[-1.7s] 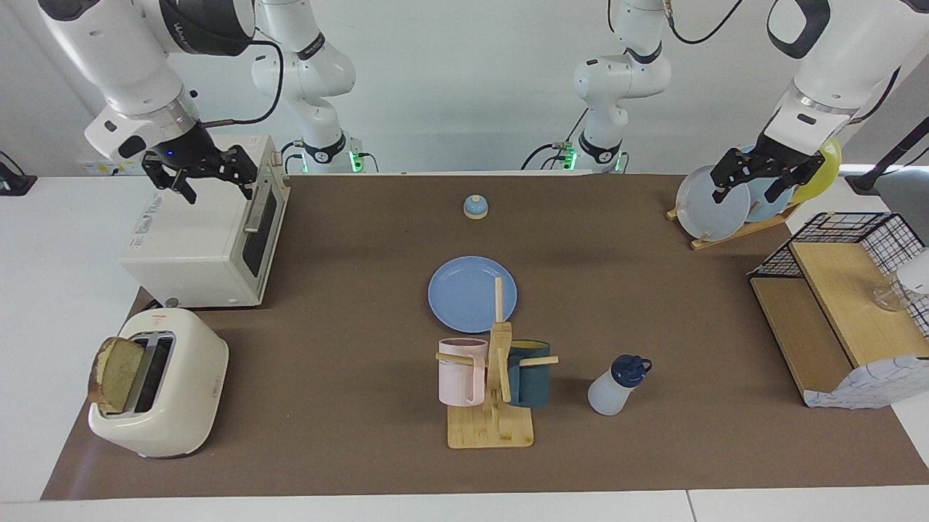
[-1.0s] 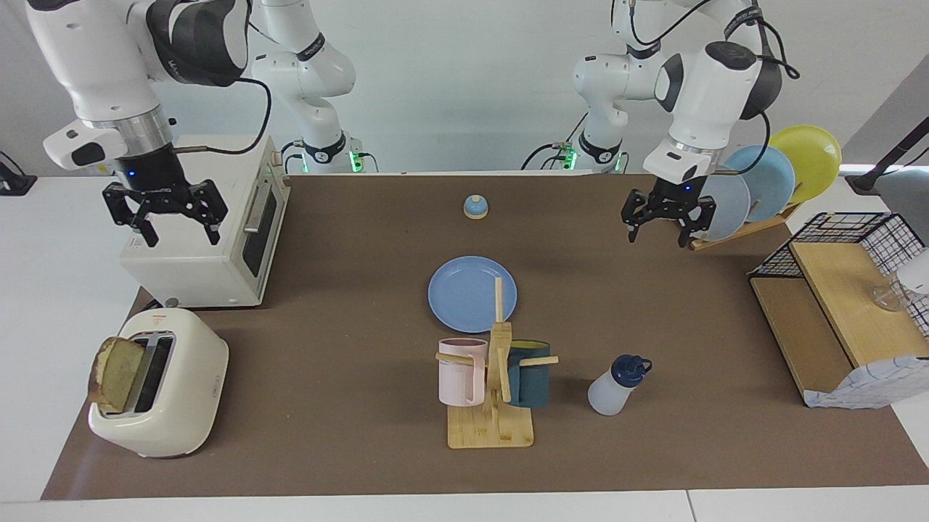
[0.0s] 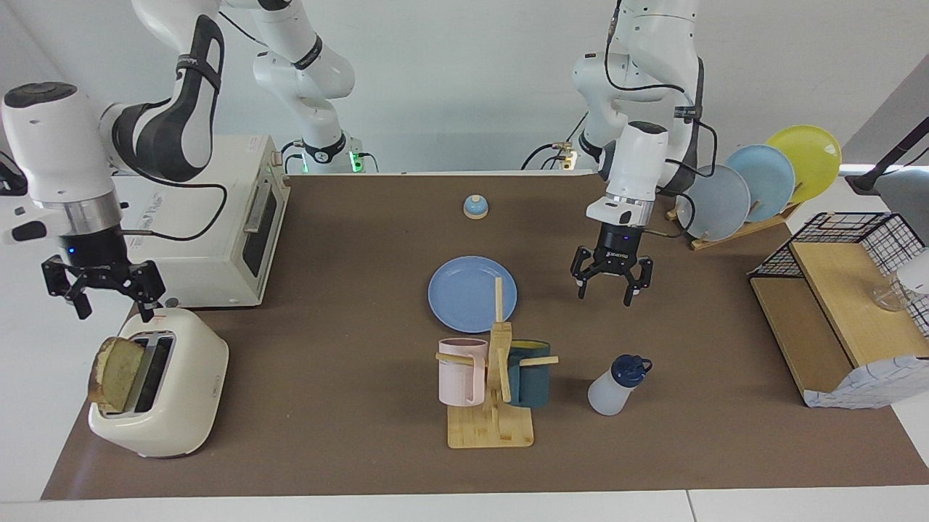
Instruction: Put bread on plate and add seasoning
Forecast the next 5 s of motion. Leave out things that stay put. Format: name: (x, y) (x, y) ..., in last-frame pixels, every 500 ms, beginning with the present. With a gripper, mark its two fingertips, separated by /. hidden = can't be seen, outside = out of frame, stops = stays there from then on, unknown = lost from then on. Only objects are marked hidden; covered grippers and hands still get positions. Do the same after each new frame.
slice of bread: (116, 374) (116, 374) (116, 374) (115, 374) (117, 360) (171, 291) (254, 275) (346, 255) (408, 256) (469, 277) (475, 287)
seasoning bottle with blue cap: (617, 386) (617, 386) (617, 386) (617, 386) (617, 386) (617, 386) (618, 387) (645, 388) (663, 359) (662, 289) (644, 237)
robot's left gripper: (584, 299)/(626, 305) (591, 326)/(633, 331) (595, 350)/(638, 351) (591, 371)/(634, 371) (589, 388)/(634, 388) (589, 389)/(633, 388) (600, 394)/(626, 394) (627, 397)/(649, 395) (646, 364)/(671, 368) (650, 292)/(674, 303) (641, 235)/(658, 250)
robot's right gripper: (87, 318)/(146, 321) (89, 344)/(147, 347) (98, 350)/(135, 352) (111, 352)/(122, 353) (117, 334)/(122, 334) (156, 264)/(161, 264) (245, 255)/(249, 254) (332, 237)/(336, 236) (392, 239)/(396, 238) (463, 262)/(466, 261) (467, 272)/(470, 272)

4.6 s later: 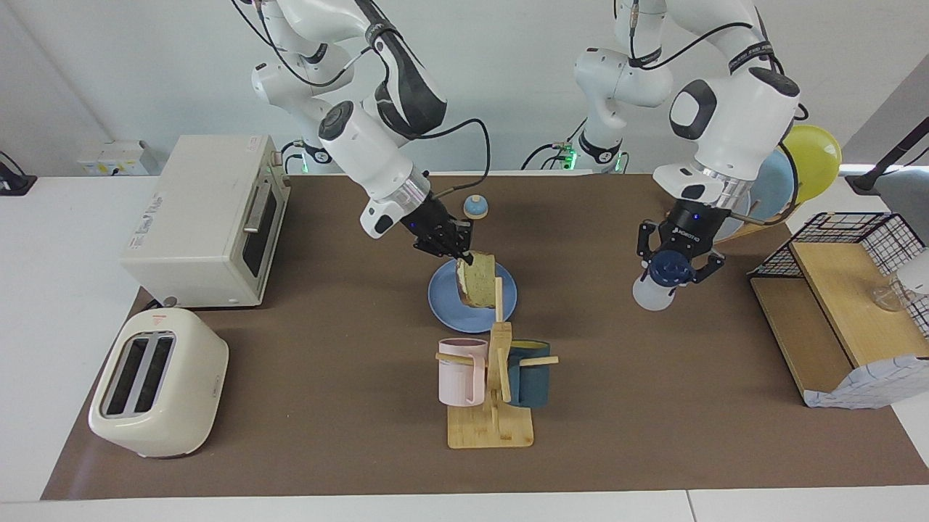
seasoning bottle with blue cap: (662, 280) (643, 234) (626, 220) (612, 216) (609, 214) (600, 211) (585, 208) (579, 206) stops
robot's left gripper: (648, 281)/(671, 293) (641, 232)/(656, 248) (626, 221)/(636, 237) (616, 218)/(625, 234) (615, 216)/(623, 233) (606, 214)/(614, 230) (589, 209)/(596, 226) (586, 209)/(593, 225) stops
robot's right gripper: (467, 264)/(470, 263) (470, 270)/(472, 270) (460, 268)/(463, 268) (448, 268)/(466, 264) (432, 276)/(463, 268) (450, 269)/(482, 256) (490, 200)/(521, 178) (497, 174)/(534, 148) (522, 193)/(561, 172) (537, 195)/(570, 182) (540, 185)/(561, 177)

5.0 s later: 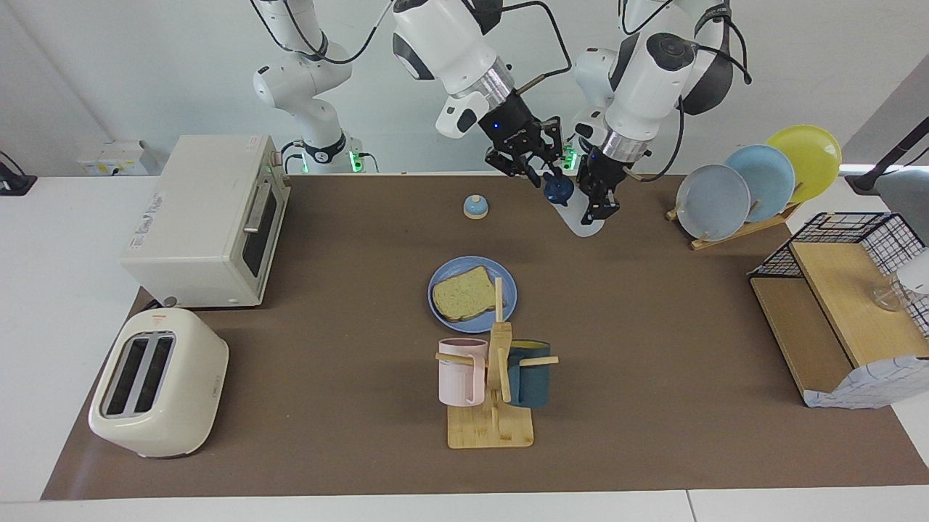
seasoning bottle with blue cap: (573, 204) (573, 204) (573, 204) (573, 204) (573, 204) (573, 204) (573, 204) (571, 203) (572, 204) (577, 208) (562, 221)
robot's right gripper: (540, 185)/(561, 177) (540, 187)/(557, 180) (539, 186)/(556, 180) (540, 184)/(555, 179) (545, 181)/(556, 177) (546, 181)/(555, 178) (547, 184)/(553, 182) (537, 189)/(539, 188) (494, 209)/(523, 199) (379, 235)/(421, 222) (284, 252)/(333, 245)

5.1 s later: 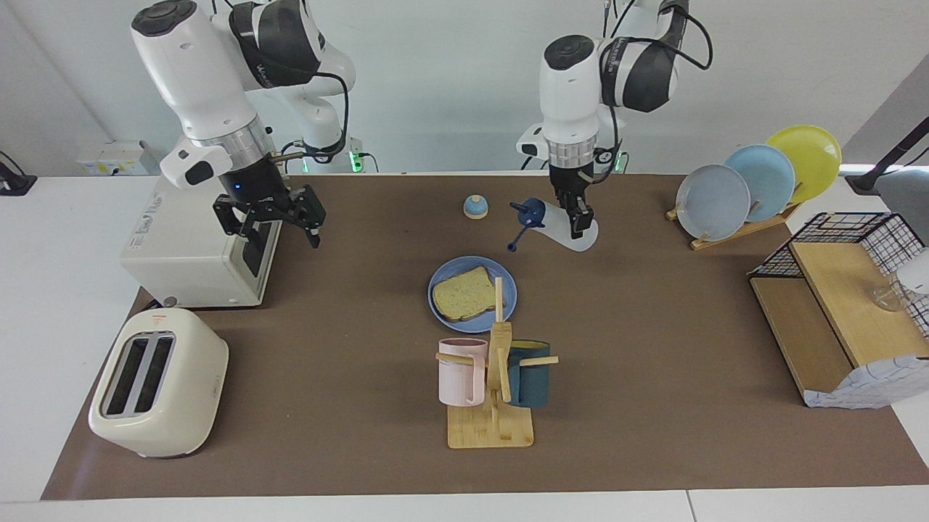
seasoning bottle with blue cap: (556, 225) (539, 235) (524, 249) (527, 248) (536, 251) (540, 254) (534, 258) (533, 270) (535, 277) (522, 270) (522, 267)
robot's left gripper: (569, 223)/(577, 237) (555, 232)/(560, 245) (544, 244)/(546, 256) (548, 243)/(549, 254) (555, 251)/(552, 263) (558, 243)/(553, 253) (558, 249)/(551, 259) (543, 257)/(533, 267) (570, 275)/(562, 286) (531, 258)/(520, 267) (546, 264)/(536, 274)
robot's right gripper: (263, 251)/(314, 246) (215, 245)/(268, 243) (198, 222)/(251, 218) (198, 218)/(250, 215) (194, 220)/(247, 217) stops

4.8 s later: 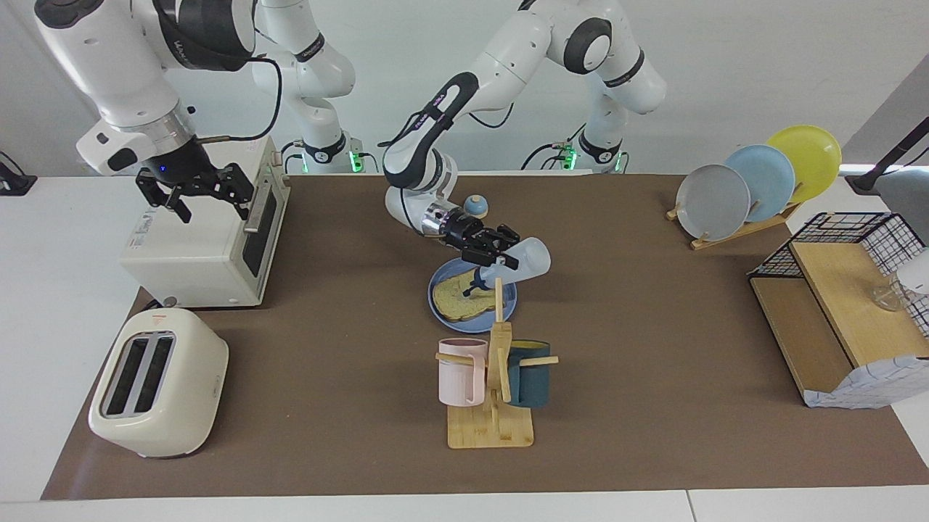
seasoning bottle with blue cap: (514, 264) (531, 271) (551, 264) (589, 247) (617, 273) (641, 303) (641, 329) (632, 353) (624, 369) stops
robot's left gripper: (532, 258)/(520, 266) (560, 270)/(551, 281) (567, 254)/(564, 264) (605, 241)/(616, 250) (637, 264)/(659, 273) (635, 309)/(661, 314) (618, 337)/(643, 340) (611, 363)/(635, 366) (609, 376)/(631, 380) (609, 377)/(629, 380) (603, 370)/(647, 377)

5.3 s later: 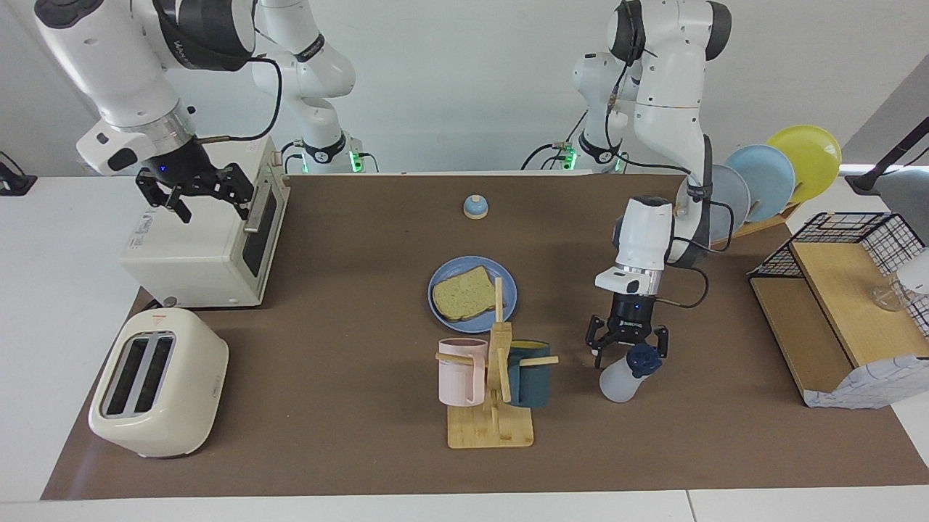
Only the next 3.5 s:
robot's left gripper: (601, 368)/(645, 375) (590, 331)/(634, 339) (569, 288)/(615, 294) (637, 236)/(687, 242) (690, 209)/(742, 217) (702, 207)/(754, 213) (710, 192)/(761, 195) (713, 191)/(761, 188)

